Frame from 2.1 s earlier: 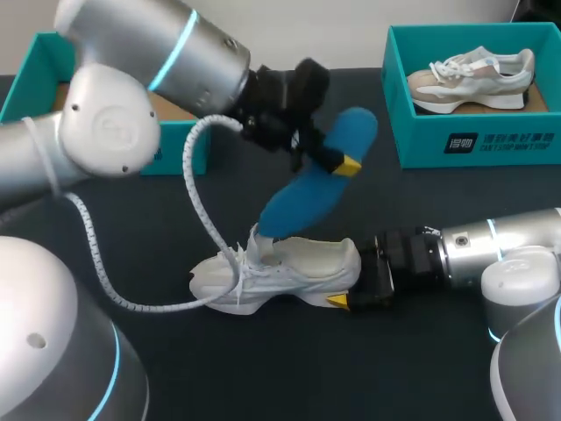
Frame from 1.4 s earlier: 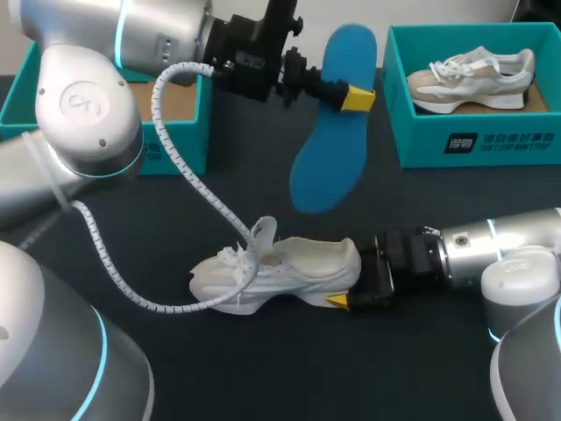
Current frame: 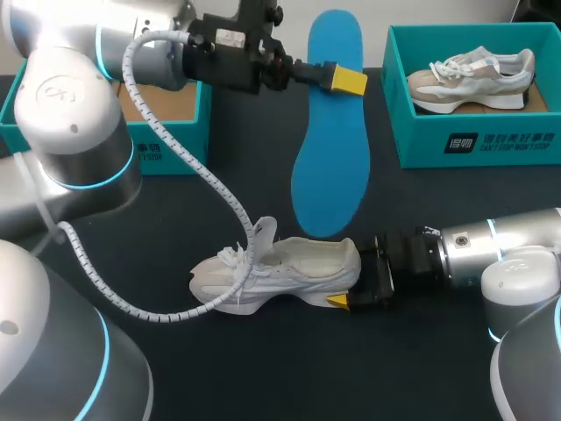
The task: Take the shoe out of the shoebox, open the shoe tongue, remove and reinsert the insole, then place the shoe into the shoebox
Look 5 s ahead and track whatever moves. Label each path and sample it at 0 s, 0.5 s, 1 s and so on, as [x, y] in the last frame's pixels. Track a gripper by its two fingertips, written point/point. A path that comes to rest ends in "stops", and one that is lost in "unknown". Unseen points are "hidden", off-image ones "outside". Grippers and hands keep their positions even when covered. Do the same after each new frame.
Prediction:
blue and black insole: [332, 132] [341, 134] [351, 142] [358, 144] stops
robot's left gripper: [363, 90]/[364, 90] [381, 88]/[382, 87] [388, 90]/[389, 89] [394, 94]/[394, 93] stops
robot's right gripper: [327, 302]/[325, 265] [327, 302]/[325, 265] [327, 302]/[325, 265] [327, 302]/[325, 265] [327, 302]/[325, 265] [328, 302]/[327, 260] [349, 296]/[348, 254] [358, 288]/[358, 245] [353, 282]/[358, 241] [342, 275]/[348, 234] [332, 279]/[339, 239]

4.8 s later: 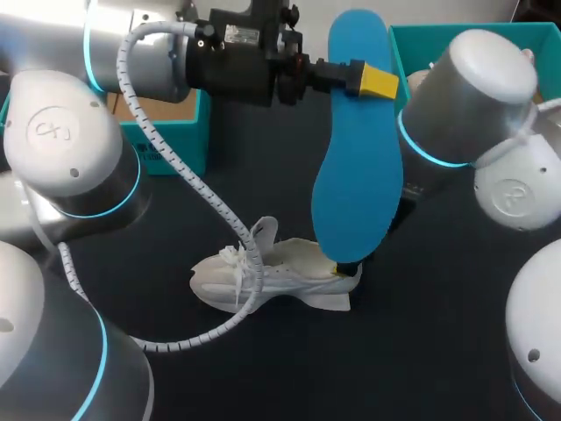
white and beige sneaker: [276, 275] [276, 275] [276, 275] [276, 275] [276, 275] [276, 275] [271, 272] [275, 268] [284, 265] [291, 260] [294, 252]
robot's right gripper: [336, 277]/[341, 236] [330, 280]/[337, 240] [331, 280]/[338, 240] [329, 267]/[334, 228] [311, 267]/[313, 230] [299, 265]/[300, 246] [294, 261]/[294, 260] [299, 269]/[300, 268] [304, 274]/[305, 273] [308, 271]/[310, 271] [310, 265]/[311, 265]

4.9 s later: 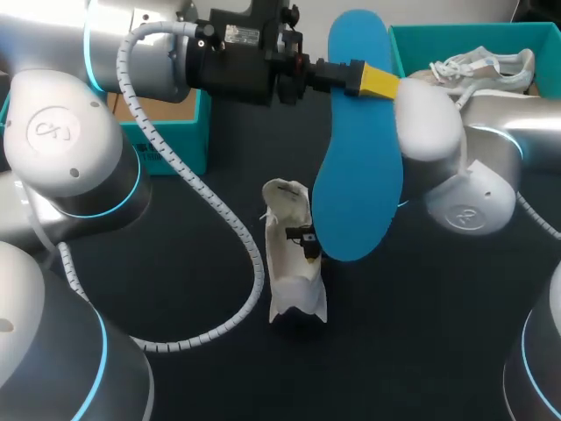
blue and black insole: [359, 144] [359, 144] [359, 144] [359, 144] [359, 144] [359, 144] [359, 144] [359, 144] [359, 144] [354, 139] [319, 117]
white and beige sneaker: [295, 251] [294, 257] [293, 262] stops
robot's left gripper: [394, 94]/[394, 93] [394, 94]/[394, 93] [394, 94]/[394, 93] [394, 94]/[394, 93] [394, 94]/[394, 93] [394, 94]/[394, 93] [394, 94]/[394, 93] [394, 94]/[394, 93] [394, 94]/[394, 93] [393, 97]/[394, 96] [352, 98]/[353, 99]
robot's right gripper: [310, 263]/[312, 263] [309, 272]/[311, 273] [293, 263]/[325, 269] [306, 258]/[347, 266] [311, 225]/[346, 244] [326, 197]/[345, 224] [343, 163]/[344, 198] [341, 144]/[343, 180] stops

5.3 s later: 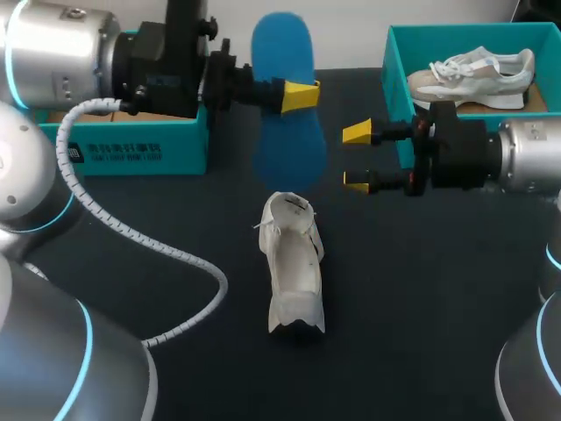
blue and black insole: [287, 103] [260, 102] [251, 110] [252, 156] [265, 170] [279, 184] [295, 191] [303, 182] [304, 178] [313, 181] [313, 187]
robot's left gripper: [315, 97]/[315, 99] [289, 106]/[289, 110] [279, 116]/[279, 119] [273, 160]/[273, 163] [277, 187]/[278, 189] [296, 206]/[296, 207] [320, 215]/[320, 217] [327, 212]/[327, 214] [317, 199]/[319, 214] [270, 188]/[271, 217] [250, 163]/[238, 198]
robot's right gripper: [341, 144]/[343, 181] [341, 144]/[343, 181] [341, 144]/[343, 181] [341, 145]/[343, 181] [342, 145]/[343, 181] [328, 141]/[329, 180] [302, 155]/[303, 178] [298, 171]/[298, 173] [300, 171]/[301, 173] [309, 173]/[309, 175] [308, 180]/[308, 181]

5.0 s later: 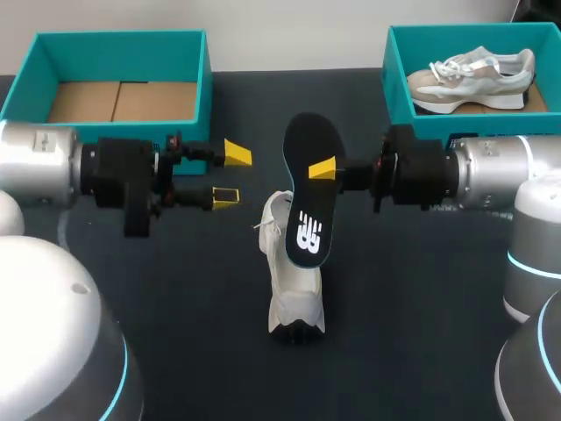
blue and black insole: [313, 187] [307, 188] [305, 188] [305, 188] [304, 190] [303, 191] [302, 192] [302, 191] [305, 188] [309, 191] [307, 193]
robot's left gripper: [250, 163]/[238, 198] [266, 147]/[233, 184] [273, 137]/[223, 166] [278, 142]/[220, 164] [292, 139]/[232, 159] [325, 132]/[264, 147] [338, 135]/[277, 146] [333, 124]/[274, 139] [294, 125]/[241, 152] [263, 127]/[218, 160] [258, 140]/[220, 175]

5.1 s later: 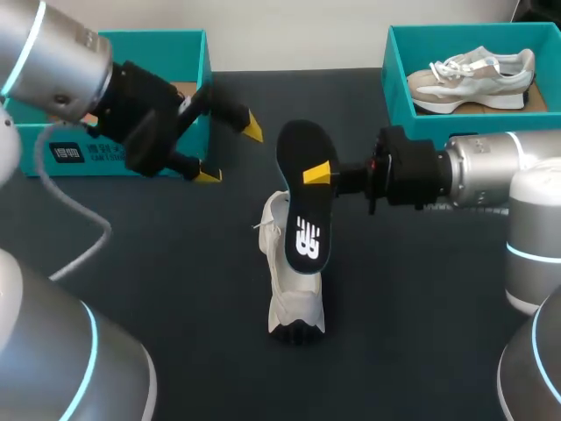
blue and black insole: [307, 194] [298, 197] [290, 201] [283, 205] [278, 207] [269, 210] [253, 213] [245, 216] [236, 219] stops
robot's left gripper: [259, 145]/[223, 181] [255, 151]/[233, 191] [261, 163]/[256, 191] [279, 167]/[279, 186] [288, 177]/[288, 179] [287, 180]/[287, 183] [263, 185]/[263, 188] [256, 192]/[256, 195] [256, 192]/[256, 195] [256, 192]/[256, 195] [258, 199]/[258, 202]
robot's right gripper: [303, 185]/[303, 187] [293, 187]/[293, 189] [282, 193]/[282, 195] [274, 196]/[274, 197] [273, 196]/[273, 198] [279, 190]/[280, 203] [299, 190]/[311, 206] [308, 191]/[323, 194] [317, 202]/[331, 188] [325, 232]/[339, 194] [328, 237]/[335, 187]

